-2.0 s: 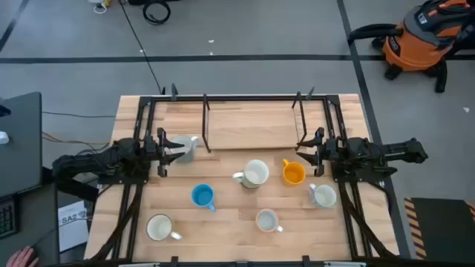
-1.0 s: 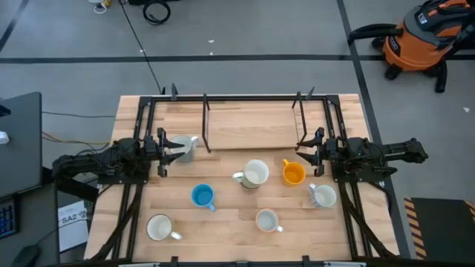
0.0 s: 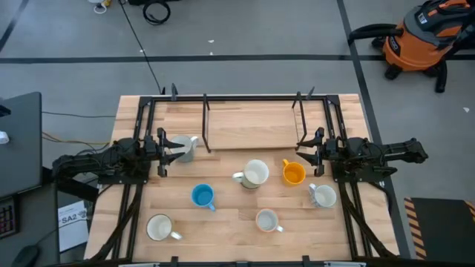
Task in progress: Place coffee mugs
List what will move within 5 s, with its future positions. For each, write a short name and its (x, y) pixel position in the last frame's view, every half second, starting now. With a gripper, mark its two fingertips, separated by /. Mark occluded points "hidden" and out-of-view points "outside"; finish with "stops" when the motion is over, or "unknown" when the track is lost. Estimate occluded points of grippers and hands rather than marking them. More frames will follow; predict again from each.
robot's right gripper: (296, 152)/(297, 143) (296, 151)/(297, 142) (320, 133)/(320, 124) (332, 113)/(333, 106) (301, 110)/(304, 100) (266, 127)/(268, 116) (247, 150)/(246, 139) (242, 165)/(239, 155) (248, 170)/(245, 161) (247, 171)/(245, 163) (246, 168)/(246, 166)

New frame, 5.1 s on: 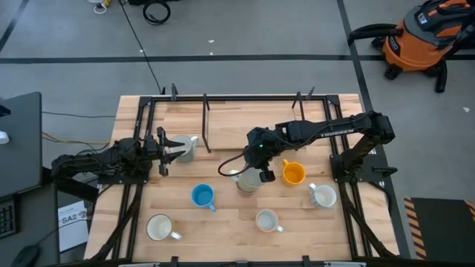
beige mug: (250, 177) (251, 165) (265, 111) (283, 99) (284, 104) (284, 106) stops
robot's right gripper: (247, 168)/(246, 166) (250, 152)/(250, 150) (269, 100)/(270, 98) (287, 90)/(288, 89) (285, 98)/(285, 96) (287, 101)/(288, 99) (288, 98)/(289, 97) stops

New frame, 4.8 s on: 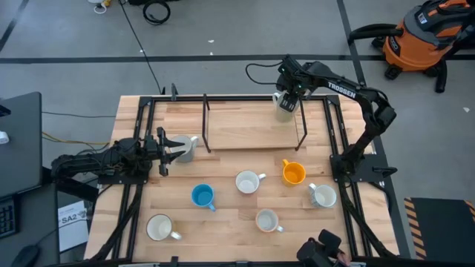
terracotta mug with white handle: (249, 182) (249, 182) (249, 182) (249, 182) (249, 182) (249, 182) (248, 182) (248, 182) (248, 182) (254, 177) (267, 154)
robot's right gripper: (287, 99)/(291, 93) (293, 95)/(297, 88) (278, 90)/(282, 83) (254, 121)/(254, 112) (246, 156)/(244, 147) (242, 173)/(240, 164) (243, 172)/(241, 163) (242, 175)/(241, 167) (242, 175)/(242, 171) (248, 171)/(248, 169) (270, 139)/(271, 138)

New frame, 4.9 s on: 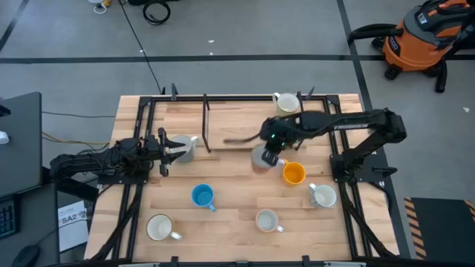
terracotta mug with white handle: (264, 158) (278, 138) (281, 133) (284, 128) stops
robot's right gripper: (265, 148)/(266, 147) (284, 129)/(285, 128) (288, 120)/(289, 120) (291, 119)/(292, 118) (293, 119)/(295, 118) (291, 119)/(293, 118) (292, 118)/(293, 117) (292, 119)/(293, 119) (290, 122)/(294, 120) (290, 122)/(295, 119) (294, 120)/(298, 118)

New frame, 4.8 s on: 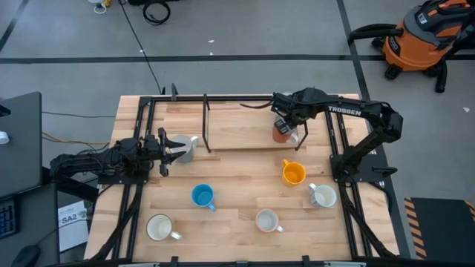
robot's left gripper: (186, 145)/(187, 152) (186, 145)/(187, 152) (186, 145)/(187, 152) (186, 145)/(187, 152) (186, 145)/(187, 152) (175, 131)/(176, 138) (178, 121)/(180, 127) (175, 121)/(179, 126) (173, 127)/(177, 131) (176, 132)/(181, 136) (177, 136)/(181, 139)
robot's right gripper: (292, 122)/(296, 120) (291, 115)/(295, 112) (281, 126)/(285, 123) (289, 126)/(293, 123) (291, 125)/(295, 122) (279, 119)/(283, 116) (257, 120)/(259, 116) (254, 120)/(256, 115) stops

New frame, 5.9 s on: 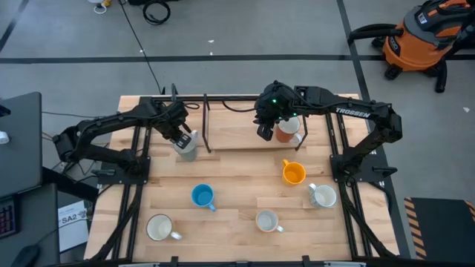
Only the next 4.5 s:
teal mug with white handle: (186, 147) (183, 146) (177, 135) (183, 111) (226, 87) (250, 105) (253, 113) (248, 113) (247, 117) (248, 119)
robot's left gripper: (179, 138)/(180, 139) (177, 139)/(178, 139) (169, 126)/(170, 127) (171, 106)/(172, 106) (212, 86)/(213, 87) (241, 103)/(242, 104) (243, 111)/(244, 111) (237, 110)/(238, 110) (236, 113)/(238, 113) (240, 110)/(243, 110)
robot's right gripper: (254, 122)/(255, 118) (254, 122)/(255, 118) (254, 122)/(255, 118) (256, 116)/(258, 112) (265, 97)/(268, 93) (283, 78)/(287, 74) stops

